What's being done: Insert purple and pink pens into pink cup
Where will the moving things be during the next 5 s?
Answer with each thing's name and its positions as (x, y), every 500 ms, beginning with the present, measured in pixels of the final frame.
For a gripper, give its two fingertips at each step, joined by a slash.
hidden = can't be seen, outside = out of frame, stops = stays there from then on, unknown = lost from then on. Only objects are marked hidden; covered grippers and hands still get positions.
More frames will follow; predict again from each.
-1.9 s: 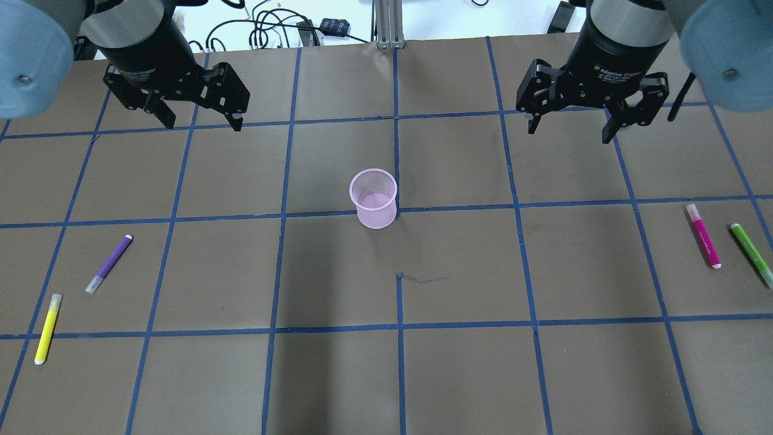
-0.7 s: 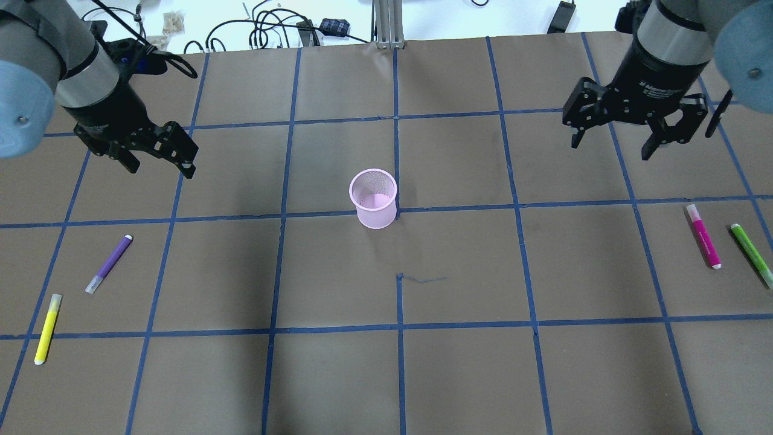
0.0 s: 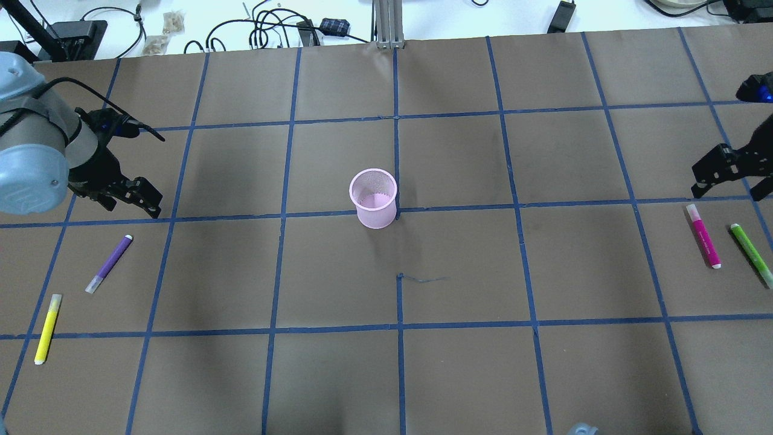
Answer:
purple pen: (109, 263) (109, 263) (109, 263) (109, 263) (109, 263) (108, 262) (103, 256) (102, 244) (114, 234) (131, 227) (146, 224)
pink pen: (703, 236) (703, 236) (703, 236) (703, 236) (705, 236) (716, 217) (662, 164) (525, 136) (448, 130) (405, 134) (375, 138)
robot's left gripper: (117, 208)/(158, 214) (120, 215)/(156, 226) (112, 229)/(145, 241) (113, 234)/(144, 247) (117, 236)/(142, 245) (125, 239)/(135, 242) (121, 231)/(130, 234) (119, 219)/(129, 223) (126, 203)/(136, 207) (141, 195)/(151, 199) (163, 194)/(173, 198)
robot's right gripper: (697, 194)/(751, 198) (702, 221)/(749, 223) (695, 238)/(739, 239) (693, 247)/(730, 248) (703, 252)/(716, 253) (718, 241)/(727, 242) (655, 174)/(664, 177) (511, 143)/(518, 149) (406, 132)/(411, 141) (367, 133)/(371, 143) (359, 133)/(361, 143)

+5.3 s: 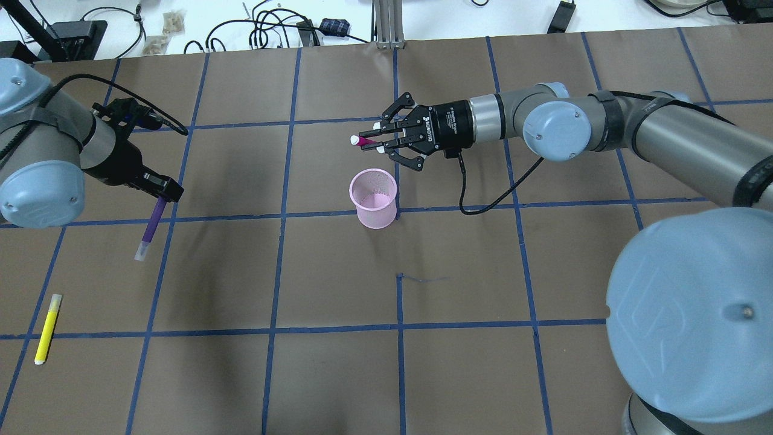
purple pen: (151, 227) (153, 227) (152, 227) (152, 227) (152, 227) (156, 225) (168, 217) (213, 200) (312, 171) (364, 156) (366, 147)
pink pen: (373, 141) (373, 159) (371, 168) (369, 173) (366, 178) (364, 185) (367, 197) (368, 205) stops
robot's left gripper: (166, 196)/(176, 199) (167, 195)/(177, 198) (166, 195)/(176, 198) (165, 194)/(175, 197) (166, 195)/(176, 198) (166, 195)/(176, 199) (168, 194)/(178, 197) (214, 162)/(225, 165) (328, 131)/(340, 135) (371, 111)/(384, 114) (369, 97)/(381, 100)
robot's right gripper: (359, 137)/(361, 146) (359, 152)/(361, 161) (357, 162)/(358, 172) (355, 165)/(356, 174) (349, 169)/(350, 178) (348, 175)/(349, 184) (355, 147)/(357, 191) (411, 92)/(420, 140) (490, 71)/(512, 118) (553, 82)/(591, 122) (566, 85)/(616, 117)

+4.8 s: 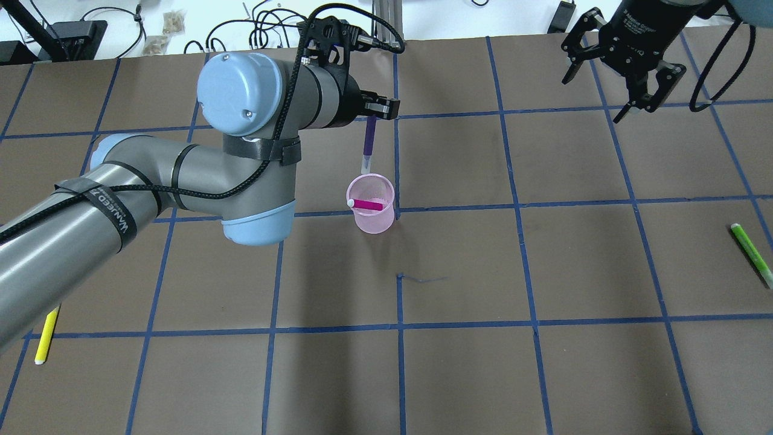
purple pen: (368, 145) (362, 152) (362, 157) (364, 163) (364, 170) (367, 176) (373, 187) (377, 193) stops
robot's left gripper: (371, 99)/(384, 102) (362, 107)/(375, 109) (361, 113)/(373, 115) (362, 119)/(375, 122) (363, 127)/(375, 130) (364, 130)/(376, 132) (360, 131)/(379, 135) (355, 125)/(380, 129) (310, 116)/(353, 119) (230, 128)/(283, 126) (192, 132)/(251, 130)
robot's right gripper: (568, 84)/(615, 119) (560, 84)/(616, 110) (534, 105)/(594, 119) (532, 146)/(594, 155) (529, 155)/(590, 164) (532, 150)/(594, 160) (532, 149)/(594, 159) (530, 149)/(592, 159) (531, 152)/(593, 162) (510, 165)/(571, 174) (530, 158)/(593, 165)

